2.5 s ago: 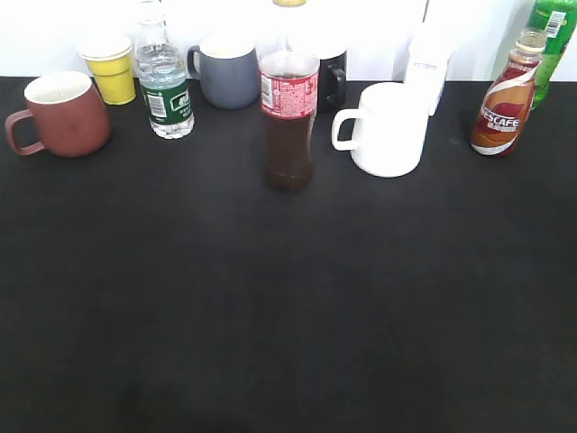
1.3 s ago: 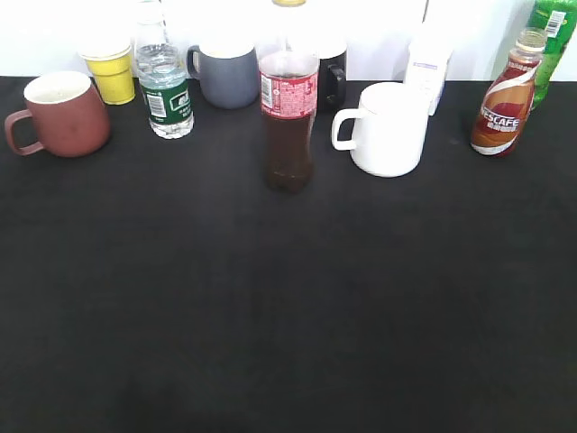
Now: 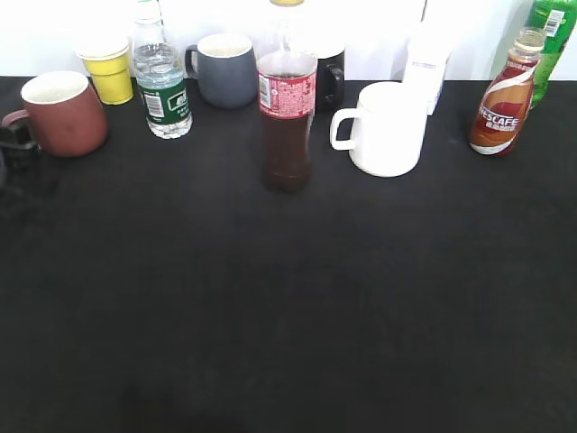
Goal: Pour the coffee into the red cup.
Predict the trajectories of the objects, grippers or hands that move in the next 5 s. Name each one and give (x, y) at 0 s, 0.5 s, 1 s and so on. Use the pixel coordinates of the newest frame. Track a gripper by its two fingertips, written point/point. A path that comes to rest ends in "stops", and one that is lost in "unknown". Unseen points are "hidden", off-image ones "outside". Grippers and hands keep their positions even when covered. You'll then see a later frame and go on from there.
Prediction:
red mug: (61, 115) (58, 112) (48, 102) (54, 104) (94, 139) (100, 144) (100, 144) (100, 144) (117, 151) (171, 194) (205, 226)
Nescafe coffee bottle: (507, 96) (507, 96) (507, 96) (507, 96) (507, 96) (507, 96) (507, 96) (509, 94) (474, 54) (365, 44) (297, 73)
robot's left gripper: outside/(21, 136) outside/(18, 123) (11, 118)/(15, 118) outside (52, 117)/(55, 118) (52, 117)/(55, 119) (52, 117)/(55, 119) (52, 118)/(55, 119) (53, 117)/(56, 119) (151, 151)/(154, 153) (172, 168)/(174, 172)
robot's right gripper: outside outside outside outside outside (508, 138)/(564, 136) (492, 120)/(541, 121) (475, 110)/(514, 109) (497, 61)/(541, 56) (278, 90)/(318, 58) (283, 114)/(304, 58)

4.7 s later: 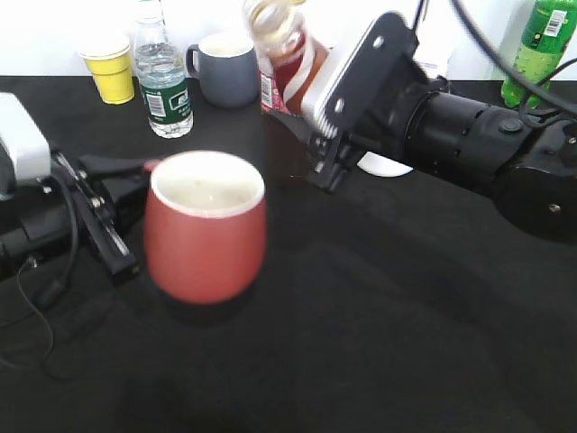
Nescafe coffee bottle: (298, 65) (296, 79) (293, 93) stops
robot's left gripper: (171, 169)/(174, 172) (168, 156)/(171, 159) (174, 162)/(176, 165) stops
robot's right gripper: (279, 112)/(309, 63) (284, 109)/(300, 51) (289, 103)/(293, 44) (294, 98)/(294, 40) stops

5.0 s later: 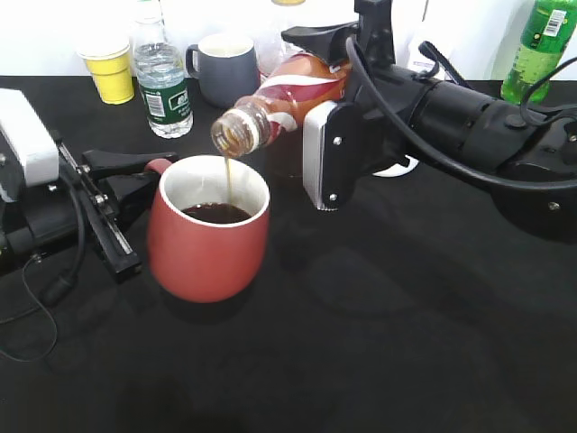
red mug: (208, 228) (142, 181) (76, 134) (46, 116) (42, 117) (44, 115) stops
Nescafe coffee bottle: (291, 97) (304, 72) (318, 48) (324, 37) (335, 36) (358, 38) (382, 40) (442, 53) (527, 73) (501, 84) (498, 88)
robot's left gripper: (174, 165)/(177, 169) (167, 157)/(170, 160) (47, 106)/(52, 108) outside outside/(3, 103) outside/(9, 129) (27, 139)/(50, 145) (106, 152)/(129, 161) (105, 152)/(128, 161) (106, 152)/(128, 161) (105, 146)/(127, 155)
robot's right gripper: (294, 94)/(293, 36) (274, 85)/(314, 49) (273, 80)/(315, 54) (276, 78)/(318, 53) (277, 82)/(319, 57) (277, 82)/(319, 57) (281, 82)/(323, 59) (498, 58)/(545, 55) (495, 96)/(537, 95) (466, 106)/(509, 105) (486, 131)/(533, 129)

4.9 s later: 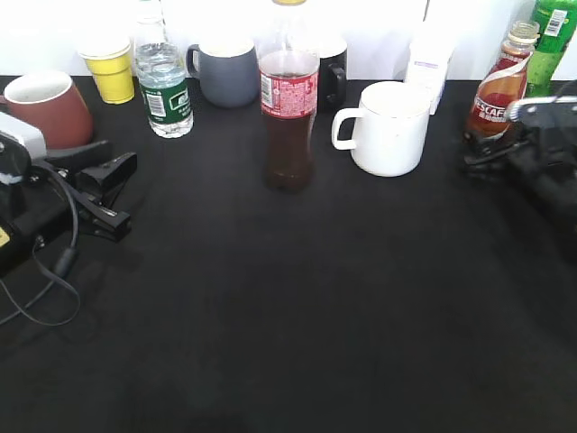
robot's left gripper: (108, 153)/(130, 162) (53, 225)/(76, 232) outside outside stops
robot's right gripper: (478, 140)/(524, 138) (520, 219)/(574, 217) outside outside stops

